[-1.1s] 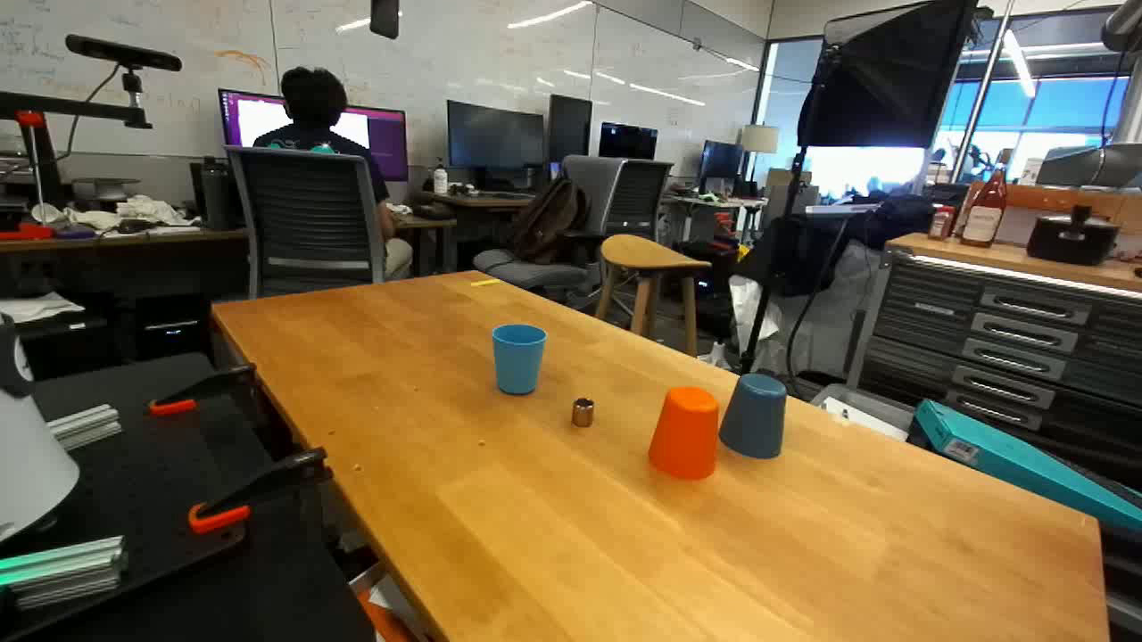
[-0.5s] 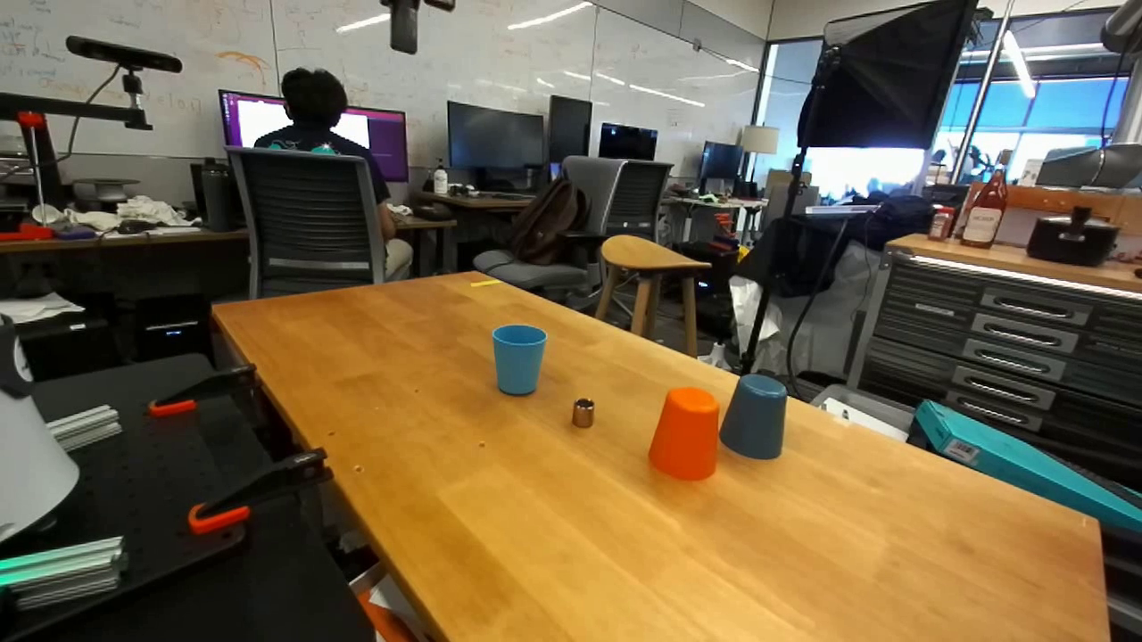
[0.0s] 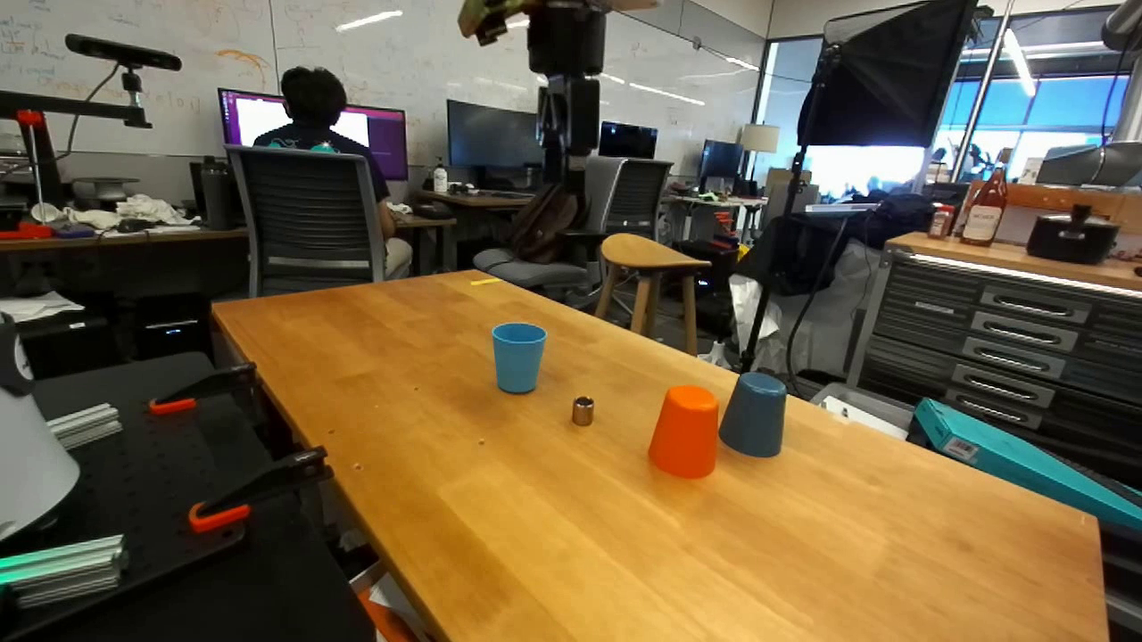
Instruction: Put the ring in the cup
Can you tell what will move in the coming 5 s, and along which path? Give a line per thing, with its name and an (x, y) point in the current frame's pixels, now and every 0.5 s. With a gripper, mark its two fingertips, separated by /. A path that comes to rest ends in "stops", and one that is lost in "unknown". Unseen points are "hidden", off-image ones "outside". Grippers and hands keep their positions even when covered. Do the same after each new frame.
small metal ring: (582, 412) (582, 412) (582, 412) (582, 412) (582, 412) (584, 414) (593, 411) (599, 351) (555, 299) (539, 317) (525, 333)
gripper: (574, 195)/(553, 186) (624, 259)/(606, 242) (585, 358)/(576, 339) (572, 398)/(567, 375) (572, 414)/(570, 391) (584, 420)/(585, 402) (598, 429)/(598, 420) (611, 356)/(610, 347) (556, 307)/(554, 298) (524, 331)/(523, 323) (523, 351)/(522, 337)

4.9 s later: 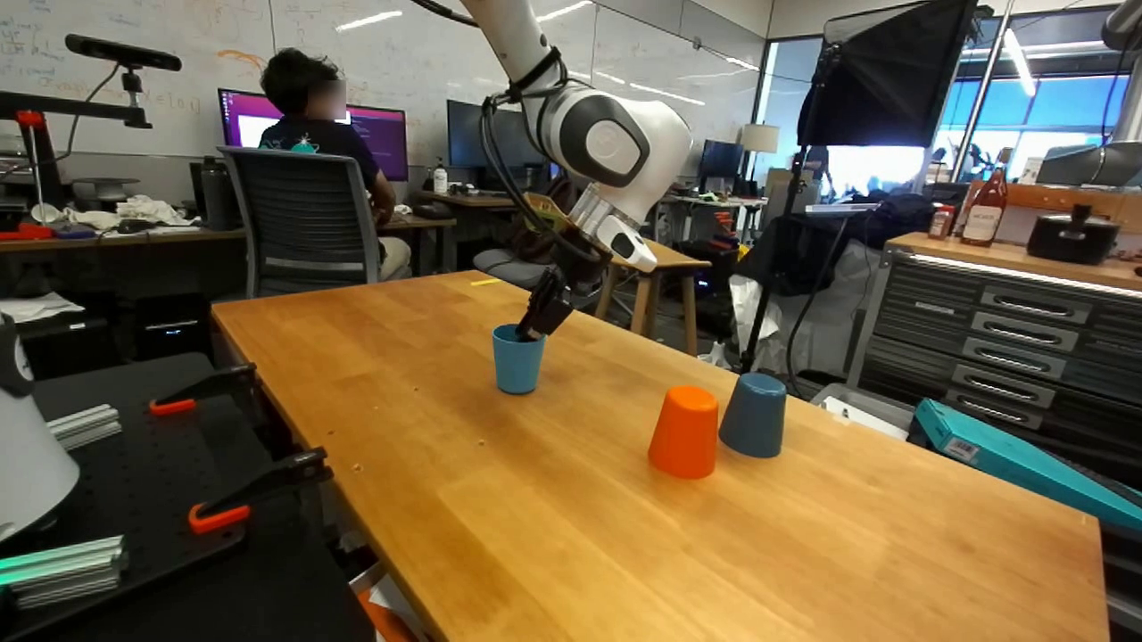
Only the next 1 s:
gripper: (522, 351)/(521, 338) (539, 330)/(538, 328) (581, 286)/(576, 284)

